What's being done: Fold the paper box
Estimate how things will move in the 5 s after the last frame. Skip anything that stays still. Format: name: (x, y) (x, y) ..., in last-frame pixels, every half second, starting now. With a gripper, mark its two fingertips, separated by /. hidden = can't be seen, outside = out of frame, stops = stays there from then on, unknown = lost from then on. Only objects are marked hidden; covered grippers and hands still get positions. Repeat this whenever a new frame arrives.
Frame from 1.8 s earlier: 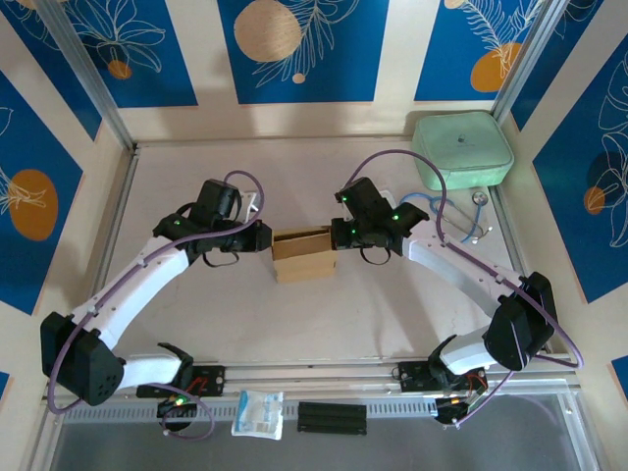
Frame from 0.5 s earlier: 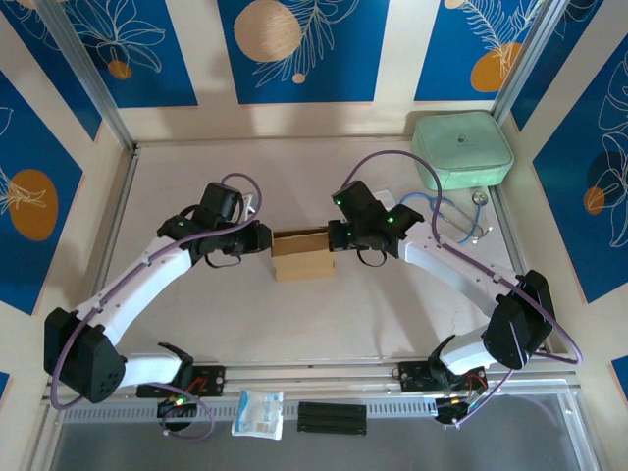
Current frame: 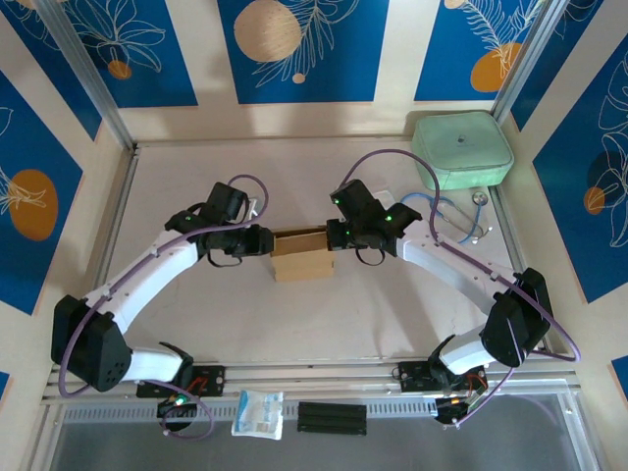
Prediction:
brown cardboard box: (301, 254) (299, 254) (298, 254) (298, 254) (294, 253) (294, 253) (294, 250) (294, 250) (292, 249) (290, 250) (289, 253)
robot's left gripper: (262, 247)/(272, 246) (267, 245)/(268, 244) (264, 242)/(269, 241) (266, 240)/(266, 240) (262, 236)/(262, 236) (262, 235)/(263, 235) (262, 229)/(262, 229) (261, 227)/(261, 227) (259, 225)/(260, 224) (259, 230)/(259, 230) (259, 232)/(259, 232)
robot's right gripper: (335, 236)/(335, 236) (333, 236)/(333, 236) (333, 236)/(333, 236) (333, 236)/(333, 236) (331, 237)/(331, 237) (332, 236)/(332, 236) (331, 236)/(331, 236) (332, 237)/(332, 237) (328, 238)/(331, 237) (324, 241)/(334, 238) (316, 245)/(336, 240)

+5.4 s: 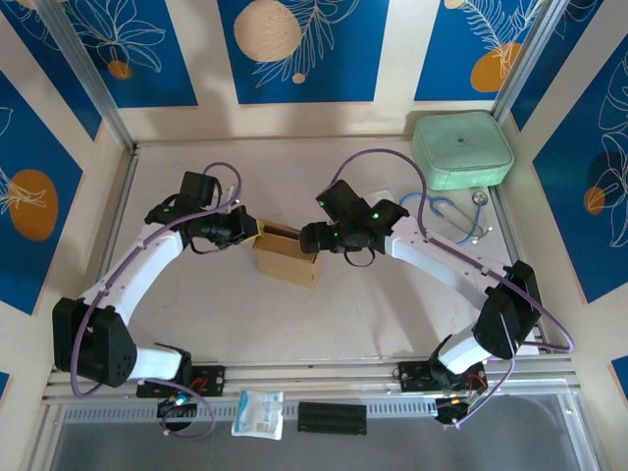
robot's right gripper: (309, 243)/(337, 240) (309, 248)/(335, 247) (309, 248)/(335, 247) (309, 248)/(334, 247) (309, 248)/(336, 247) (321, 244)/(335, 242) (326, 243)/(328, 242) (325, 242)/(327, 242) (325, 245)/(326, 246) stops

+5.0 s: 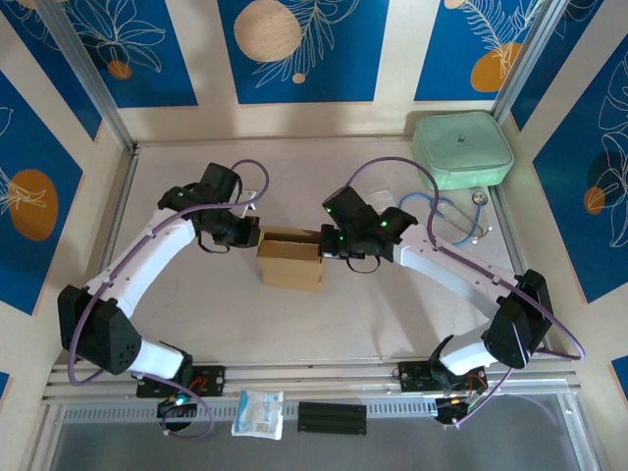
robot's left gripper: (257, 241)/(257, 242) (257, 249)/(257, 249) (246, 229)/(262, 237) (265, 228)/(271, 267) (279, 224)/(279, 263) (279, 236)/(280, 259) (279, 237)/(281, 257) (280, 236)/(282, 256) (280, 236)/(282, 256) (281, 237)/(283, 257) (282, 240)/(285, 262)
robot's right gripper: (326, 247)/(326, 247) (325, 250)/(325, 250) (322, 249)/(322, 249) (322, 249)/(322, 249) (323, 248)/(323, 248) (323, 248)/(323, 248) (321, 254)/(336, 254) (319, 236)/(336, 241) (317, 224)/(329, 229) (319, 228)/(324, 231) (319, 233)/(323, 236)

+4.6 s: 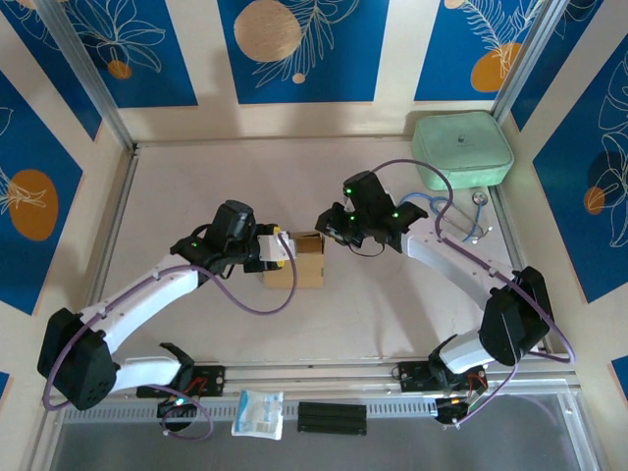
robot's left gripper: (281, 237)/(283, 258) (282, 240)/(285, 262) (286, 241)/(290, 264) (287, 241)/(293, 266) (266, 218)/(290, 246) (229, 228)/(254, 225) (248, 246)/(263, 242) (256, 247)/(264, 243) (258, 247)/(267, 243) (253, 241)/(265, 238) (252, 244)/(266, 240)
robot's right gripper: (319, 229)/(324, 232) (319, 234)/(323, 237) (321, 242)/(324, 245) (322, 245)/(326, 247) stops

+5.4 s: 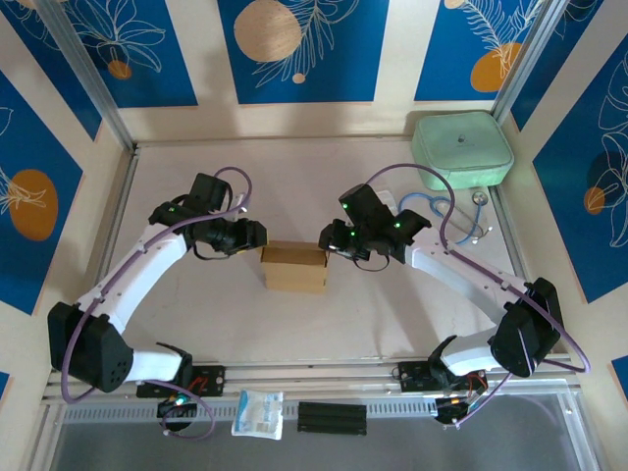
robot's left gripper: (254, 246)/(266, 242) (258, 246)/(268, 243) (259, 245)/(268, 242) (262, 246)/(268, 243) (272, 258)/(279, 257) (267, 249)/(277, 249) (267, 252)/(272, 251) (254, 246)/(274, 245) (265, 255)/(275, 253) stops
robot's right gripper: (325, 244)/(335, 247) (323, 246)/(333, 250) (323, 246)/(337, 251) (322, 245)/(333, 249) (326, 243)/(336, 247) (325, 242)/(335, 247) (325, 243)/(334, 246) (324, 243)/(333, 245) (324, 244)/(334, 248) (323, 252)/(335, 256) (329, 262)/(333, 264)

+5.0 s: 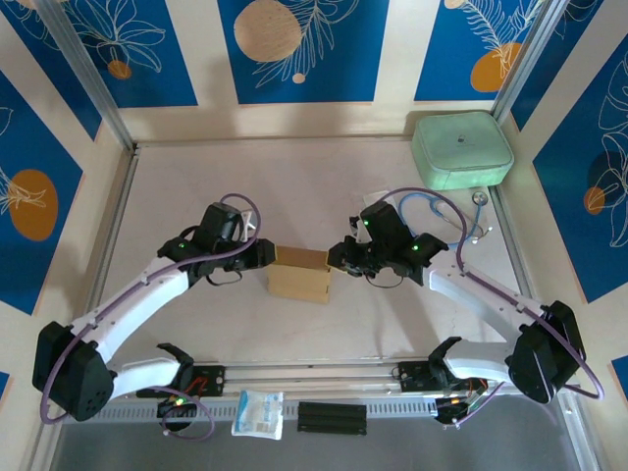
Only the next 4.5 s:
brown cardboard box: (299, 274) (301, 273) (300, 272) (299, 271) (301, 271) (301, 275) (306, 295) (306, 294) (295, 241) (286, 188)
robot's left gripper: (264, 257)/(274, 255) (263, 259)/(273, 257) (262, 260)/(274, 258) (263, 261)/(274, 258) (263, 260)/(275, 258) (265, 265)/(276, 262) (246, 298)/(273, 293) (277, 310)/(293, 303) (264, 227)/(279, 221) (260, 185)/(276, 179)
robot's right gripper: (329, 262)/(333, 264) (332, 261)/(342, 265) (332, 260)/(344, 266) (331, 248)/(342, 255) (325, 248)/(340, 255) (328, 256)/(332, 257) (338, 289)/(361, 294) (325, 301)/(339, 302) (308, 230)/(319, 233) (299, 180)/(311, 184)

